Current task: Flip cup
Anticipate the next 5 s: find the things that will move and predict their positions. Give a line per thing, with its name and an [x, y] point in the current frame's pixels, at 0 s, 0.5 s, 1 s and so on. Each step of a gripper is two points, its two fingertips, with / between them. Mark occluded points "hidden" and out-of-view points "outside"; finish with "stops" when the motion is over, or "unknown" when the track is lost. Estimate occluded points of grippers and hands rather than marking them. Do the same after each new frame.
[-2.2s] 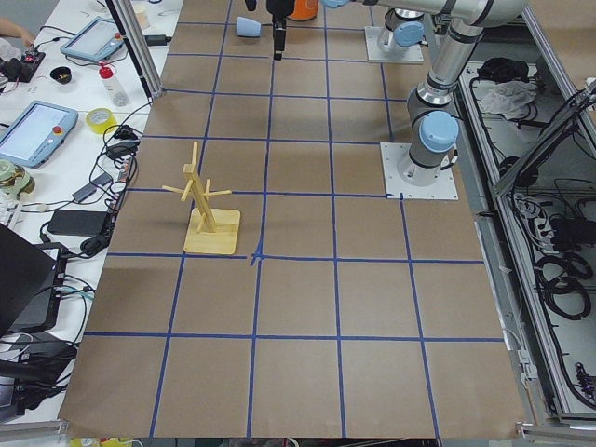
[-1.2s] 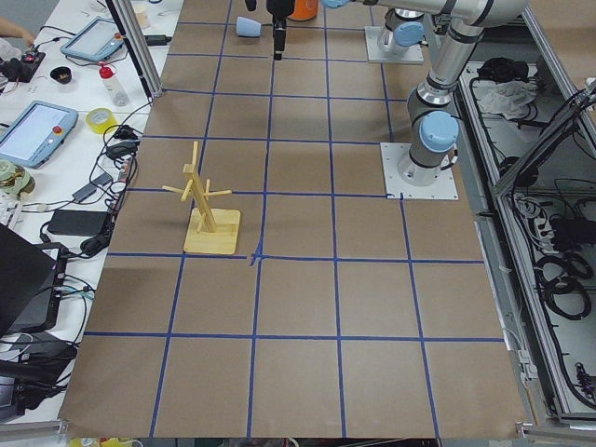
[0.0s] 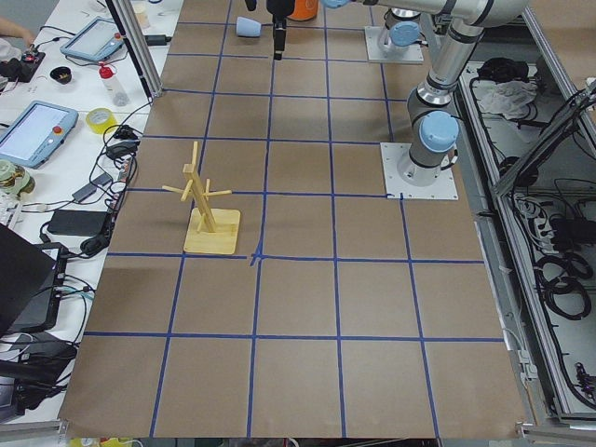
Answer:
light blue cup: [248, 27] [248, 27] [248, 27] [248, 27] [248, 27] [248, 26] [245, 34] [239, 51] [236, 67] [242, 81] [248, 94]
robot's right gripper: outside outside [249, 14]/[253, 1] [249, 28]/[252, 15] [250, 34]/[253, 21] [251, 39]/[254, 28] [247, 34]/[250, 25] [240, 49]/[236, 40] [250, 79]/[236, 72] [259, 96]/[242, 92] [262, 104]/[245, 101]

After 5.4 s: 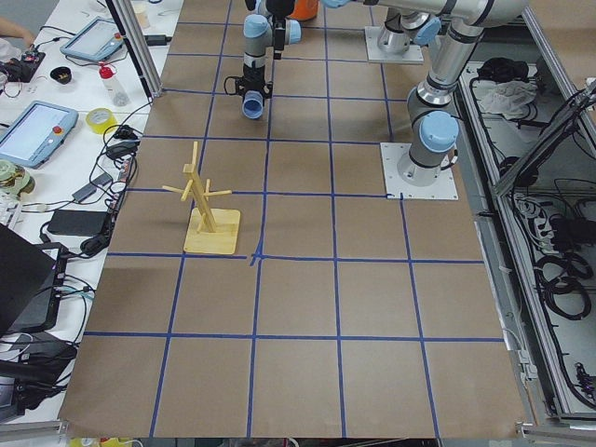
robot's left gripper: [277, 60]/[276, 41] [277, 60]/[276, 41] [278, 59]/[277, 40] [282, 60]/[280, 39] [279, 90]/[274, 63] [266, 112]/[262, 86] [254, 123]/[251, 99] [252, 116]/[251, 92] [251, 116]/[251, 93] [254, 111]/[254, 93] [253, 102]/[253, 99]
robot's right gripper: [263, 107]/[246, 105] [266, 108]/[246, 105] [266, 94]/[245, 89] [268, 56]/[253, 46] [275, 14]/[268, 2] outside stops

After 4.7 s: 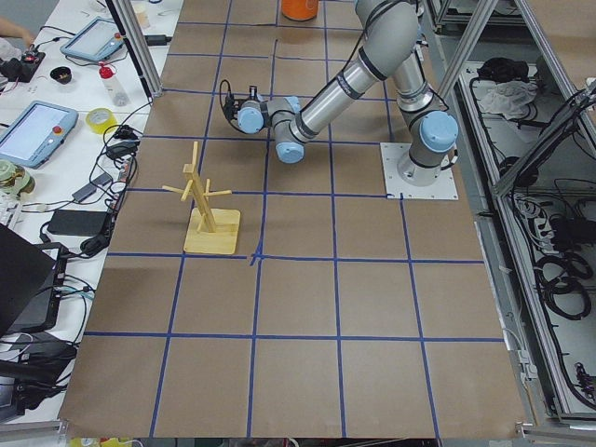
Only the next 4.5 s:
light blue cup: [255, 109] hidden [242, 109] [237, 118] [227, 136] [224, 145] stops
robot's left gripper: [254, 108]/[254, 94] [252, 100]/[252, 98] [248, 90]/[248, 89] [236, 115]/[236, 114] [226, 130]/[226, 129] [225, 135]/[225, 135] [223, 139]/[226, 130] [227, 126]/[232, 111] [252, 96]/[255, 79] [276, 71]/[276, 52]

